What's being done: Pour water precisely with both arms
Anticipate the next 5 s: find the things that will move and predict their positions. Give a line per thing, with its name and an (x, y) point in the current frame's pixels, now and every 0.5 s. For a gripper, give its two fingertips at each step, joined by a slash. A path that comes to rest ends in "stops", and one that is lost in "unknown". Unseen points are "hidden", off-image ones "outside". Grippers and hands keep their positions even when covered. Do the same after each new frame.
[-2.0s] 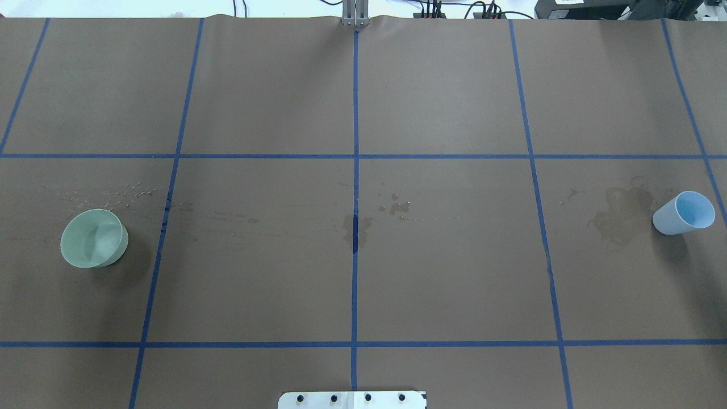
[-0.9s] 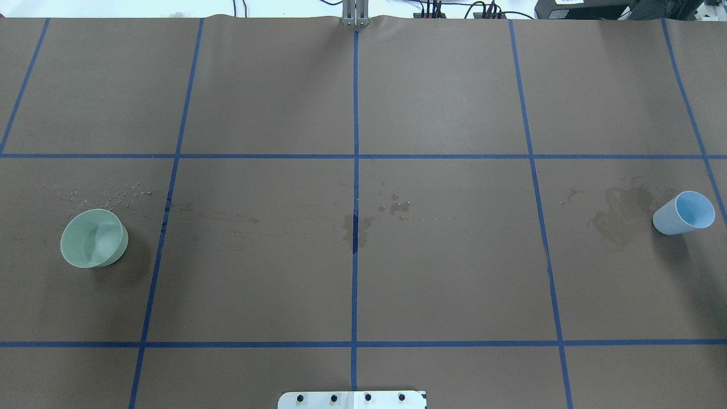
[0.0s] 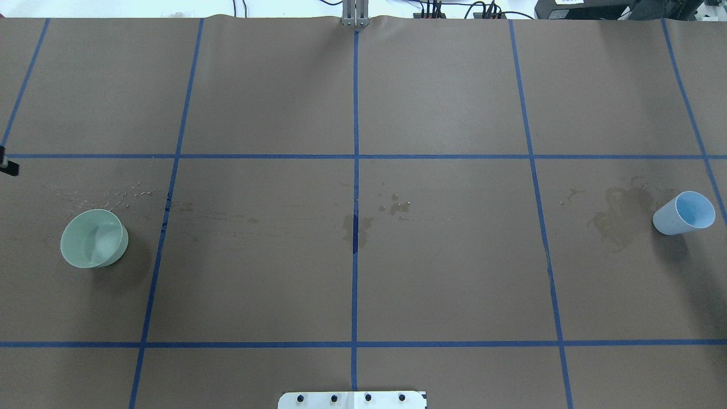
pale green bowl: (94, 239) (94, 239) (94, 239) (93, 240) (174, 218) (284, 188) (346, 173) (355, 168) stops
robot's left gripper: outside/(34, 183) (32, 238)/(75, 230) (41, 260)/(83, 253) (71, 257)/(76, 256) (114, 212)/(115, 211) (253, 186)/(255, 185) (318, 187)/(319, 186) (331, 179)/(332, 179) (329, 177)/(331, 176) (314, 160)/(348, 143) (296, 147)/(336, 126)

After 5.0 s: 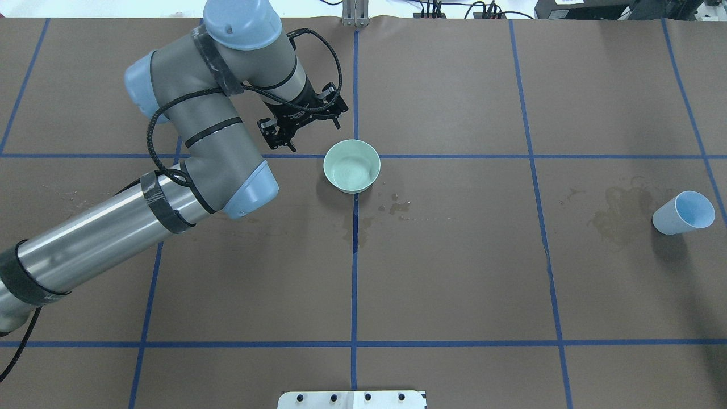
robot's left gripper: (296, 147)/(335, 126) (289, 150)/(330, 129) (285, 154)/(326, 133) (281, 157)/(322, 137) (279, 158)/(320, 138) (276, 160)/(316, 141) stops
robot's right gripper: outside outside (694, 237)/outside (679, 237)/outside (666, 228)/(715, 233) (664, 224)/(713, 229) (658, 222)/(707, 227) (660, 223)/(708, 227) (659, 225)/(706, 228) (659, 223)/(706, 227) (654, 217)/(701, 220)

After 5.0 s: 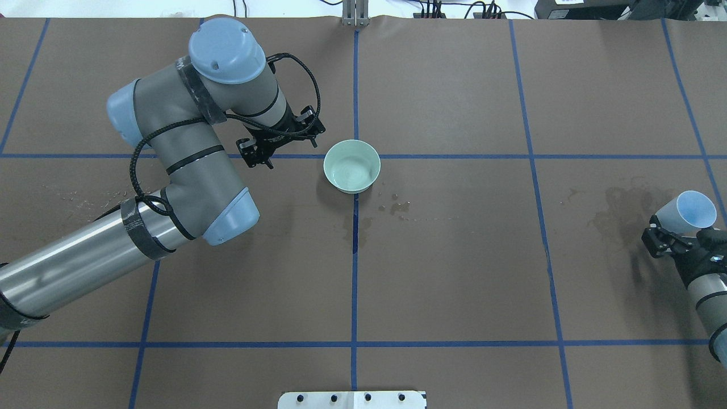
light blue cup: (686, 214) (686, 214) (686, 214) (686, 206) (686, 197) (686, 189) (648, 147) (603, 99) (523, 76) (437, 104) (388, 129)
robot's left gripper: (272, 163)/(312, 144) (272, 164)/(312, 144) (271, 164)/(311, 145) (271, 164)/(311, 145) (271, 164)/(311, 145) (271, 164)/(311, 145) (271, 160)/(311, 141) (246, 157)/(288, 140) (185, 149)/(230, 140) (125, 134)/(172, 133) (83, 130)/(131, 134)
robot's right gripper: (654, 217)/(701, 220) (658, 211)/(705, 215) (660, 207)/(708, 210) (659, 204)/(707, 208) (660, 200)/(707, 204) (660, 185)/(695, 186) (653, 151)/(687, 147) (580, 103)/(611, 93) (493, 79)/(523, 65) (411, 109)/(440, 93) (368, 136)/(396, 118)

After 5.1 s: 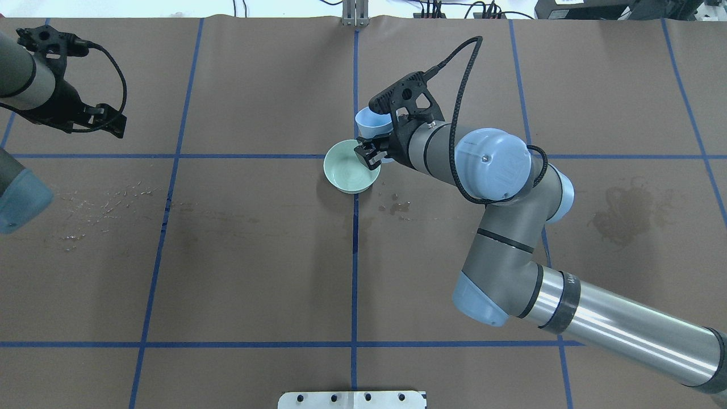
light blue cup: (376, 135) (375, 146) (374, 157) (374, 168) (372, 171) (373, 174) (376, 177) (377, 168) (379, 160) (433, 138) (584, 134)
robot's left gripper: (73, 129)/(121, 134) (58, 130)/(107, 136) stops
robot's right gripper: (361, 141)/(389, 122) (367, 166)/(392, 145) (368, 181)/(391, 159) (358, 180)/(381, 157) (362, 182)/(384, 159) (367, 186)/(388, 161) (373, 191)/(392, 164) (360, 183)/(379, 157) (361, 168)/(387, 148) (421, 137)/(455, 130) (561, 124)/(601, 125)

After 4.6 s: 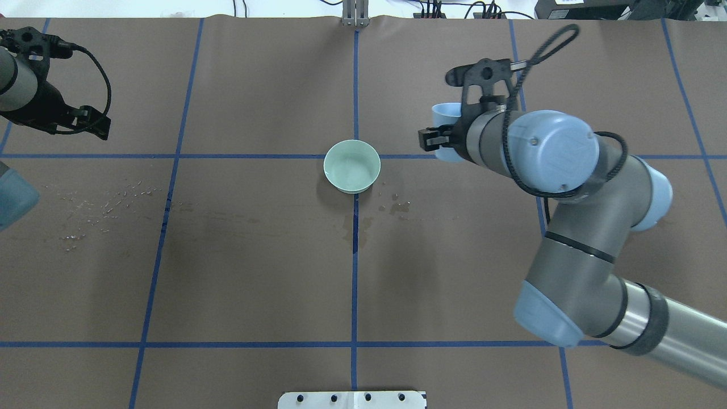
light blue cup: (451, 132) (618, 135) (645, 161) (660, 190) (671, 215) (668, 225) (668, 227) (666, 231) stops
robot's right gripper: (442, 130)/(477, 125) (591, 128)/(631, 131) (663, 172)/(701, 176) (651, 197)/(686, 200) (641, 212)/(676, 213) (642, 216)/(677, 217) (645, 218)/(680, 219) (645, 219)/(685, 219) (643, 221)/(690, 222) (644, 221)/(691, 221) (650, 220)/(697, 220)

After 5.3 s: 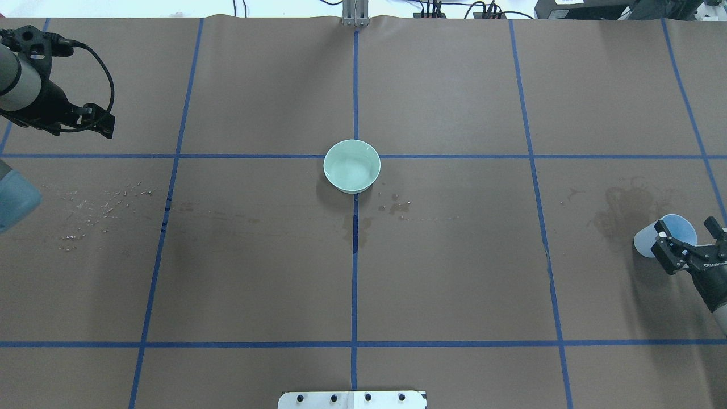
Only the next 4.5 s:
pale green bowl: (352, 167) (352, 167) (352, 167) (352, 167) (352, 167) (352, 167) (352, 167) (354, 161) (330, 135) (248, 128)
robot's left gripper: (59, 131)/(108, 135) (89, 123)/(137, 123) (153, 129)/(199, 123) (226, 130)/(270, 119) (279, 145)/(318, 132) (302, 169)/(340, 159) (316, 171)/(350, 162) (329, 171)/(338, 168) (318, 139)/(319, 138) (224, 133)/(225, 132)
robot's right gripper: (658, 221)/(704, 218) (657, 214)/(705, 209) (676, 193)/(726, 186) (706, 154)/outside outside outside outside outside outside outside

